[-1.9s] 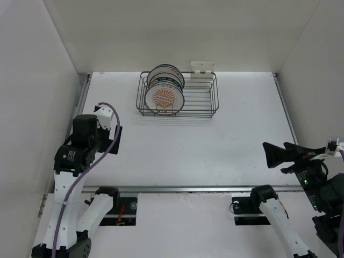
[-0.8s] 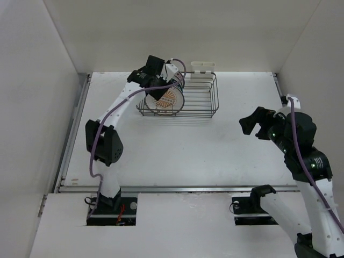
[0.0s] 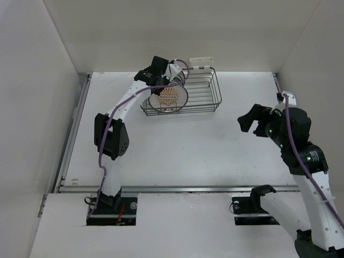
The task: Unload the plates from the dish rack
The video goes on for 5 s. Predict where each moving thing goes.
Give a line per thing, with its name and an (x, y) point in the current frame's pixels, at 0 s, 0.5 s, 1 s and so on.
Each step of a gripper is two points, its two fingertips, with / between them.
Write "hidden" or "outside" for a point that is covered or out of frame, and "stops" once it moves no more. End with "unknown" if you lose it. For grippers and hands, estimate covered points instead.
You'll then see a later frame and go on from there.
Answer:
large orange sunburst plate: (168, 97) (167, 83) (170, 89) (170, 134) (157, 149) (145, 146) stops
white plate with thin dark rim: (167, 94) (167, 94) (167, 94) (167, 94) (167, 94) (167, 94) (167, 94) (165, 91) (163, 85) (187, 72) (190, 117)
robot's left gripper: (155, 88)/(157, 89) (154, 78)/(156, 80) (159, 79)/(160, 80) (167, 129)/(167, 130) (144, 135)/(145, 136) (134, 133)/(135, 135) (125, 119)/(137, 126) (135, 99)/(142, 101) (141, 100)/(143, 100) (133, 98)/(147, 99) (137, 83)/(151, 88)
robot's right gripper: (240, 117)/(259, 120) (241, 117)/(260, 120) (241, 117)/(260, 119) (236, 118)/(253, 121) (217, 108)/(232, 111) (188, 89)/(202, 87) (178, 88)/(190, 84) (180, 86)/(180, 86) (179, 84)/(179, 84) (204, 73)/(204, 73) (204, 142)/(204, 142)

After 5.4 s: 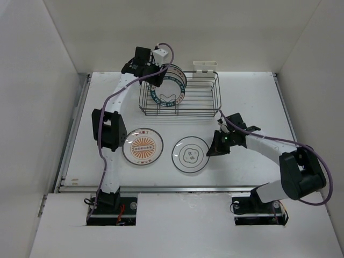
green-rimmed lettered plate: (168, 91) (168, 91) (168, 91) (168, 86) (169, 80) (170, 84) (177, 102) (185, 135) (190, 156) (191, 159) (191, 159)
robot's left gripper: (151, 76)/(162, 82) (155, 82)/(161, 86) (155, 82)/(157, 83) (156, 79)/(158, 81) (156, 75)/(157, 76) (157, 75)/(158, 76) (161, 86)/(162, 87) (176, 127)/(177, 127) (181, 140)/(183, 143) (172, 124)/(182, 133) (110, 92)/(130, 95)
robot's right gripper: (207, 155)/(207, 155) (207, 154)/(215, 156) (208, 149)/(217, 152) (209, 144)/(218, 146) (211, 140)/(220, 142) (212, 138)/(221, 140) (216, 137)/(226, 139) (223, 129)/(233, 132) (224, 131)/(234, 134) (221, 123)/(233, 125) (193, 73)/(202, 72)

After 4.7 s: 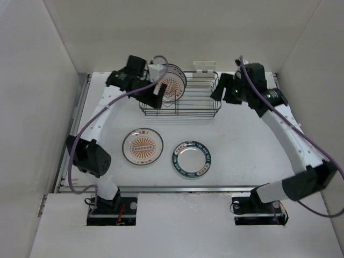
small orange sunburst plate: (168, 87) (168, 87) (168, 87) (165, 85) (171, 71) (179, 105) (189, 161) (188, 160) (194, 154) (197, 158) (195, 160)
robot's left gripper: (146, 99)/(161, 107) (107, 95)/(126, 96) (126, 102)/(142, 101) (130, 102)/(146, 102) (138, 102)/(141, 102) (137, 102)/(143, 102) (134, 101)/(146, 101) (134, 92)/(148, 93) (137, 86)/(151, 89) stops
robot's right gripper: (212, 95)/(224, 97) (184, 80)/(192, 79) (178, 79)/(185, 77) (179, 84)/(180, 83) (185, 73)/(186, 72) (196, 95)/(196, 95) (203, 156)/(203, 156) (203, 156)/(203, 156) (208, 151)/(208, 151) (213, 156)/(213, 156) (207, 158)/(217, 160)

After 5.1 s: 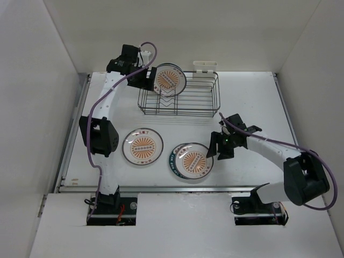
small orange sunburst plate: (194, 161) (190, 160) (187, 160) stops
large orange sunburst plate: (168, 81) (168, 81) (168, 81) (168, 81) (169, 79) (170, 77) (170, 77) (170, 77) (170, 74) (163, 72) (150, 91)
wire dish rack with white cutlery holder: (180, 93) (180, 93) (180, 93) (180, 93) (182, 90) (185, 87) stops
robot's left gripper: (138, 86)/(153, 90) (138, 85)/(153, 89) (137, 81)/(154, 86) (148, 69)/(163, 76) (157, 73)/(159, 74) (153, 66)/(158, 69) (153, 61)/(160, 66) (156, 71)/(159, 74) (156, 71)/(157, 72) (154, 60)/(155, 61) (136, 79)/(137, 80)
robot's right gripper: (207, 157)/(217, 159) (197, 156)/(208, 158) (198, 154)/(209, 154) (200, 147)/(212, 148) (202, 148)/(214, 149) (202, 148)/(214, 148) (202, 149)/(214, 149) (202, 149)/(214, 149) (202, 149)/(214, 150) (202, 147)/(214, 148) (203, 146)/(215, 146)

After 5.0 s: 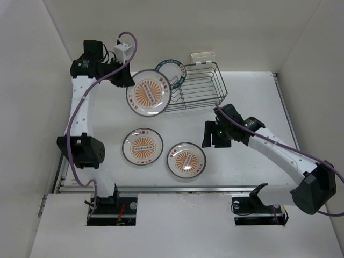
large orange sunburst plate: (149, 93) (137, 144) (140, 148) stops
green-rimmed lettered plate: (170, 74) (170, 74) (170, 74) (170, 74) (170, 74) (170, 74) (168, 73) (170, 67) (175, 63) (175, 73) (183, 128)
wire dish rack with white cutlery holder: (185, 87) (185, 87) (185, 87) (185, 87) (185, 87) (184, 88) (183, 88) (184, 92) (183, 97) (180, 95) (180, 94)
robot's left gripper: (134, 83)/(135, 83) (128, 131)/(128, 131) (127, 132)/(133, 136) (128, 103)/(141, 107) (147, 100)/(158, 101) (147, 97)/(149, 97) (147, 95)/(150, 95) (147, 93)/(149, 94) (148, 93)/(150, 94) (145, 98)/(147, 98) (144, 99)/(145, 98)
robot's right gripper: (203, 146)/(215, 146) (198, 146)/(210, 146) (186, 114)/(198, 114) (179, 74)/(193, 73) (181, 68)/(193, 67) (176, 72)/(187, 71) (176, 69)/(184, 69) (181, 77)/(181, 77) (187, 62)/(187, 62) (190, 66)/(190, 66) (201, 138)/(201, 138)

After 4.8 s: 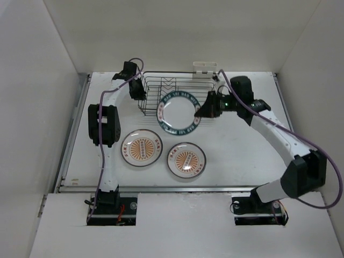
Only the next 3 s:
green-rimmed lettered plate: (179, 113) (190, 154) (189, 159) stops
robot's left gripper: (143, 99)/(145, 98) (143, 99)/(145, 99) (138, 101)/(146, 98) (132, 95)/(146, 91) (104, 81)/(126, 80) (73, 124)/(97, 124) (67, 130)/(92, 128)
robot's right gripper: (195, 114)/(195, 114) (205, 155)/(205, 155) (201, 159)/(207, 161) (201, 159)/(209, 159) (213, 141)/(231, 144) (238, 142)/(258, 148) (248, 144)/(267, 151)

